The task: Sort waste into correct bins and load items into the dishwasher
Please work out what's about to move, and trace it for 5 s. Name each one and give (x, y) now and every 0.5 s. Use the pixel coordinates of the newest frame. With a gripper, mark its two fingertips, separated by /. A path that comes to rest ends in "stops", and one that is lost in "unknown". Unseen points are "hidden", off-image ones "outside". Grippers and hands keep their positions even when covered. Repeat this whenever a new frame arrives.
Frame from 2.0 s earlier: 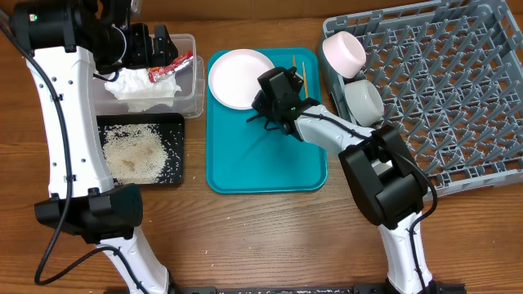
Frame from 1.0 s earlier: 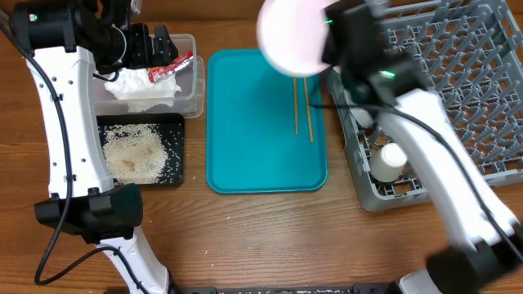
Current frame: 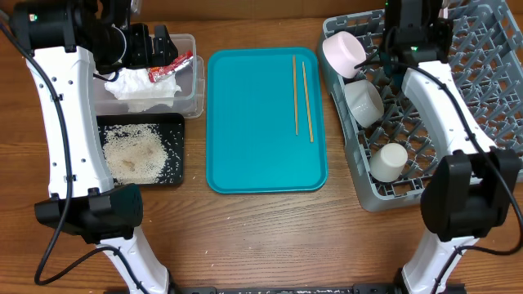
pink plate: (415, 23) (396, 40) (396, 40) (396, 40) (396, 40) (396, 40) (396, 40) (399, 49) (405, 70) (411, 84) (414, 85)
wooden chopstick: (295, 95) (295, 95) (295, 95) (295, 95) (295, 95) (292, 95) (296, 91) (326, 95) (373, 127) (398, 150) (394, 155)
robot's right gripper: (444, 29)/(444, 29) (408, 36)/(450, 37) (299, 51)/(328, 44) (285, 109)/(304, 104) (287, 122)/(301, 118) (293, 126)/(295, 125) (298, 129)/(298, 129) (367, 70)/(368, 70) (440, 100)/(440, 100) (423, 101)/(425, 102) (321, 76)/(340, 78)

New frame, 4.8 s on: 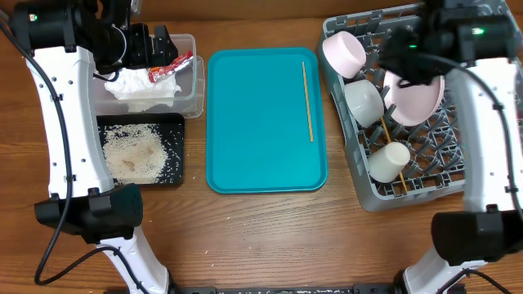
wooden chopstick: (307, 101) (307, 101) (307, 101) hidden hidden hidden hidden (394, 114) stops
robot's right gripper: (370, 61)/(388, 68) (297, 105)/(315, 104) (298, 116)/(313, 114) (300, 123)/(311, 122) (310, 130)/(310, 130) (378, 74)/(378, 74) (409, 122)/(432, 121) (386, 78)/(437, 74) (428, 79)/(496, 73) (436, 63)/(505, 60) (405, 134)/(459, 130)

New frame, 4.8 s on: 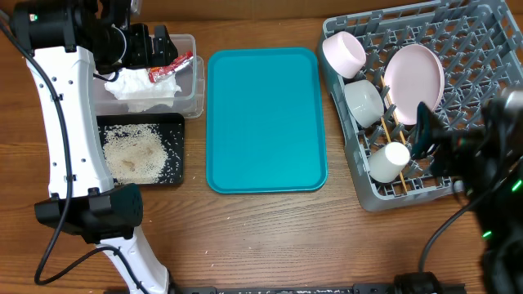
robot's left gripper: (135, 61)/(176, 53) (135, 61)/(176, 53) (135, 61)/(176, 53) (135, 61)/(176, 53) (130, 56)/(172, 50) (123, 55)/(172, 63) (138, 142)/(187, 153) (146, 165)/(192, 174) (150, 168)/(194, 177) stops
robot's right gripper: (424, 110)/(485, 108) (376, 164)/(420, 156) (371, 171)/(413, 163) stops

